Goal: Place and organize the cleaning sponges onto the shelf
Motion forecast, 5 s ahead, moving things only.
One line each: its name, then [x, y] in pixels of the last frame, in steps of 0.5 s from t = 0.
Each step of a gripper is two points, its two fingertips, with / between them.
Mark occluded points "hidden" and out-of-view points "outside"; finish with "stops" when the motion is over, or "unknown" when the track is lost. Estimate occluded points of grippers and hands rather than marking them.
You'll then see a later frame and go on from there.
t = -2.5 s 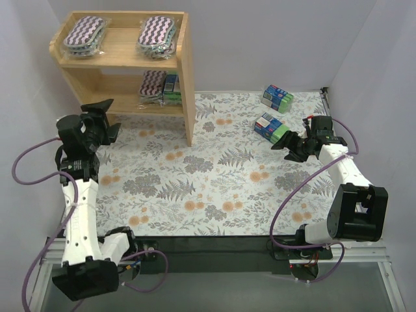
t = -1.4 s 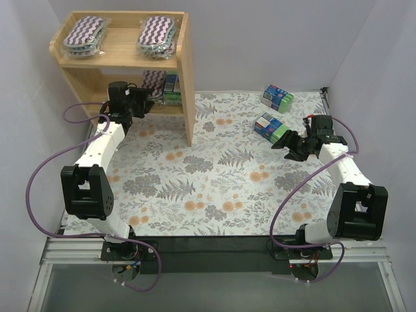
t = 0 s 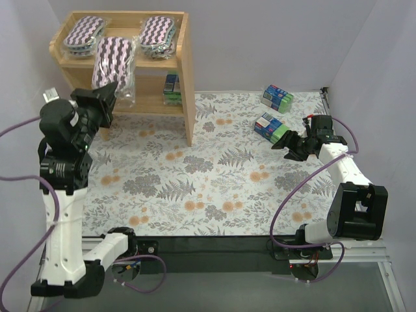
pink zigzag sponge pack: [114, 69] [104, 28] [109, 21] [116, 27] [120, 34] [118, 41] stops
blue and green sponge pack: [271, 128] [271, 128] [271, 128] [271, 128] [271, 128] [271, 128] [271, 128] [271, 128] [271, 128] [271, 128] [259, 129]
left gripper: [118, 82]/[117, 93] [107, 42]/[107, 53] [109, 35]/[109, 45] [113, 35]/[116, 51] [110, 32]/[118, 53] [109, 41]/[119, 61] [111, 40]/[120, 60] [122, 70]/[127, 88] [134, 108]/[135, 124] [145, 134]/[142, 148] [150, 150]/[144, 162]
right gripper: [271, 148]/[284, 157] [271, 148]/[284, 157] [271, 149]/[284, 158] [271, 148]/[284, 157] [271, 146]/[285, 156] [272, 145]/[285, 155] [272, 145]/[285, 155] [276, 138]/[289, 149] [282, 130]/[295, 141] [278, 131]/[289, 141] [267, 133]/[272, 137]

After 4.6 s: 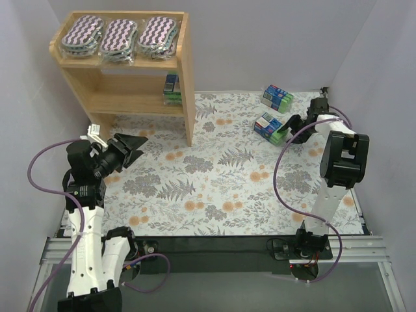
blue and green sponge pack: [270, 128] [255, 135] [235, 167] [222, 187] [218, 191] [208, 191] [161, 173] [132, 148] [131, 126] [129, 105] [132, 91]
left gripper: [148, 138]/[144, 152] [154, 153]/[147, 165] [171, 168]/[161, 179] [193, 186]/[181, 194] [204, 188]/[195, 193] [196, 187]/[190, 191] [156, 166]/[152, 173] [125, 140]/[123, 150] [124, 117]/[122, 126] [122, 94]/[121, 103] [127, 83]/[126, 91]
right gripper: [277, 132]/[287, 141] [263, 138]/[269, 142] [245, 165]/[250, 168] [233, 184]/[239, 186] [229, 188]/[235, 190] [228, 177]/[244, 180] [243, 156]/[262, 162] [246, 156]/[265, 163] [246, 155]/[265, 162] stops

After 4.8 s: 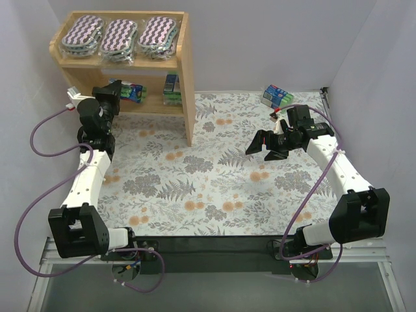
blue and green sponge pack: [127, 92] [139, 91] [150, 90] [154, 89] stops
blue and green sponge pack: [278, 98] [278, 98] [278, 98] [278, 98] [278, 98] [277, 98] [276, 97] [275, 96] [270, 112] [251, 136] [241, 186]
left gripper: [122, 81]/[121, 88] [134, 87]/[133, 95] [146, 94]/[145, 101] [151, 93]/[152, 104] [152, 93]/[155, 109] [151, 109]/[150, 126] [156, 130]/[153, 147] [161, 151]/[155, 167] [160, 154]/[154, 169] [159, 158]/[151, 172] [162, 174]/[153, 186]
right gripper: [245, 153]/[264, 160] [246, 152]/[265, 158] [247, 150]/[266, 157] [251, 145]/[270, 153] [258, 133]/[277, 143] [273, 107]/[289, 120] [277, 101]/[287, 112] [281, 96]/[285, 104] [275, 112]/[279, 117] [257, 138]/[262, 142] [251, 187]/[255, 189]

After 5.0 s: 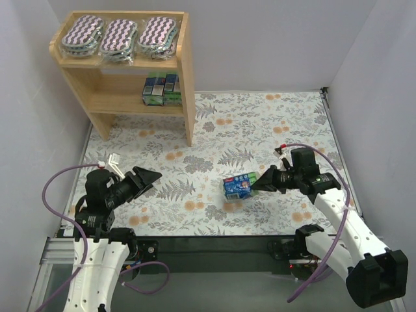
blue and green sponge pack: [241, 186] [235, 196] [233, 194] [233, 194] [233, 194] [235, 194] [235, 196] [232, 196] [221, 189] [220, 187] [223, 187]
left gripper: [162, 174]/[153, 186] [172, 185]/[162, 196] [187, 175]/[177, 185] [230, 187]/[218, 198] [204, 184]/[195, 197] [194, 189]/[186, 201] [199, 190]/[191, 202] [201, 190]/[193, 202] [201, 187]/[192, 198] [210, 180]/[199, 188] [214, 186]/[206, 190]
right gripper: [251, 187]/[255, 189] [244, 184]/[252, 189] [239, 164]/[250, 172] [246, 180]/[259, 185] [236, 192]/[251, 197] [239, 196]/[252, 204] [242, 203]/[254, 210] [239, 208]/[249, 213] [221, 207]/[231, 211] [229, 211]/[241, 215] [236, 214]/[248, 218]

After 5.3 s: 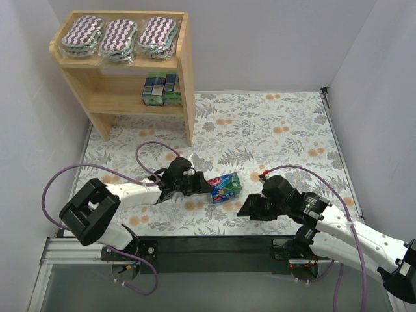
blue and green sponge pack: [224, 188] [196, 177] [176, 154] [157, 131] [122, 118] [116, 97] [127, 90] [133, 87] stops
left gripper: [213, 189]/[209, 192] [187, 181]/[182, 185] [169, 158]/[164, 163] [151, 136]/[147, 141] [118, 123]/[115, 130] [114, 102]/[113, 109] [124, 96]/[122, 102] [130, 89]/[129, 101] [127, 84]/[129, 106] [121, 93]/[121, 113] [118, 110]/[116, 124]
right gripper: [237, 215]/[250, 219] [236, 211]/[249, 214] [237, 200]/[250, 204] [238, 189]/[251, 193] [242, 189]/[255, 194] [242, 185]/[255, 189] [244, 183]/[257, 188] [244, 181]/[257, 187] [243, 179]/[259, 185] [243, 178]/[262, 184] [248, 178]/[266, 186]

